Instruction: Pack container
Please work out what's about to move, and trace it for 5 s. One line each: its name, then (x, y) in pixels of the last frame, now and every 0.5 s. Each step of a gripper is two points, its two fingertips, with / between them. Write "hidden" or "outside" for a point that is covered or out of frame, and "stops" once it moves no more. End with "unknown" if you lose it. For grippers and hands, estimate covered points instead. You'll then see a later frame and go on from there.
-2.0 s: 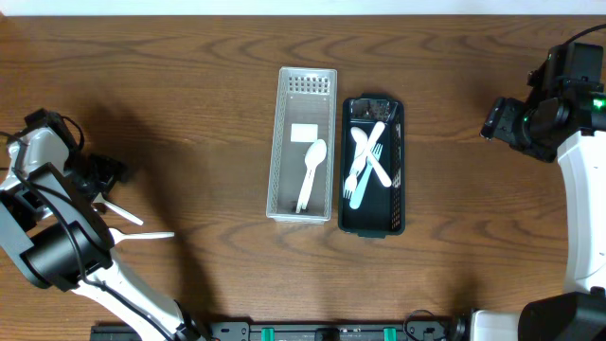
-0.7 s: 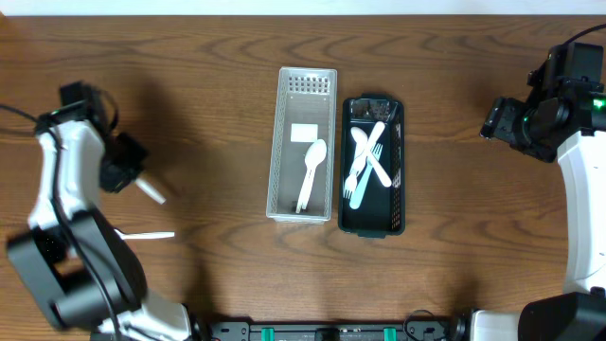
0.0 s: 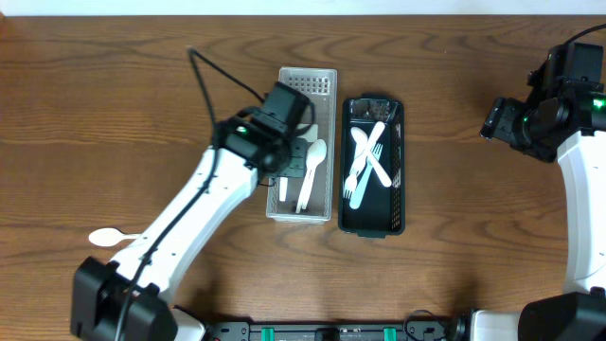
white plastic spoon: (286, 164) (288, 169) (289, 175) stops
white plastic spoon: (131, 236) (131, 236) (131, 236) (131, 236) (131, 236) (131, 236) (133, 232) (137, 230) (163, 201) (246, 160) (277, 168)
robot's left gripper: (286, 159)/(287, 159) (285, 168)/(306, 173) (199, 143)/(224, 134) (89, 220)/(101, 175) (113, 250)/(123, 208) (127, 248)/(138, 208) (131, 238)/(138, 218) (135, 229)/(135, 228) (144, 201)/(145, 200) (249, 147)/(250, 147) (292, 169)/(293, 169)

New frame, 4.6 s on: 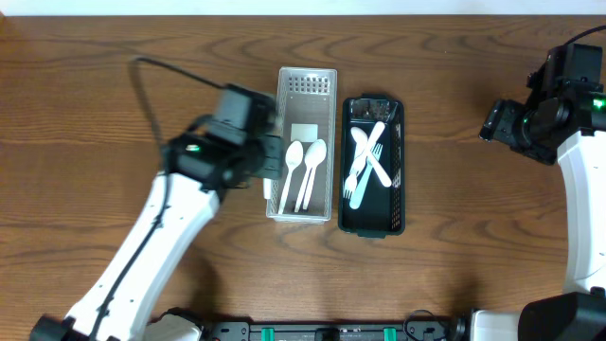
white plastic spoon: (270, 162) (279, 169) (286, 175) stops
robot's left gripper: (270, 152)/(271, 152) (291, 171)/(294, 172) (262, 140)/(303, 150) (147, 125)/(197, 111) (184, 151)/(225, 137) (225, 163)/(266, 155) (231, 163)/(272, 157) (231, 163)/(272, 157) (231, 164)/(272, 157) (231, 164)/(272, 157) (217, 149)/(260, 146)
robot's right gripper: (485, 127)/(523, 143) (485, 129)/(523, 145) (485, 127)/(523, 143) (459, 95)/(501, 105) (434, 131)/(461, 136) (428, 146)/(446, 150) (420, 150)/(440, 153) (412, 163)/(432, 167) (406, 162)/(426, 165) (399, 161)/(420, 163) (408, 139)/(438, 142)

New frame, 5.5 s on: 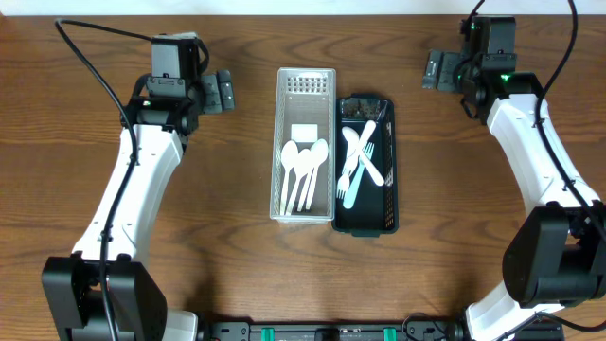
robot's left gripper: (174, 86)/(222, 82) (155, 82)/(207, 78) (171, 150)/(223, 151) (176, 171)/(229, 176) (176, 171)/(229, 176) (176, 171)/(229, 176) (176, 171)/(229, 176) (176, 171)/(229, 176) (176, 171)/(229, 176) (172, 175)/(225, 179) (159, 196)/(211, 195)
robot's right gripper: (433, 63)/(479, 69) (460, 59)/(511, 68) (461, 139)/(515, 148) (455, 203)/(507, 213) (451, 214)/(502, 223) (456, 215)/(507, 224) (455, 190)/(508, 193) (437, 191)/(488, 188) stops

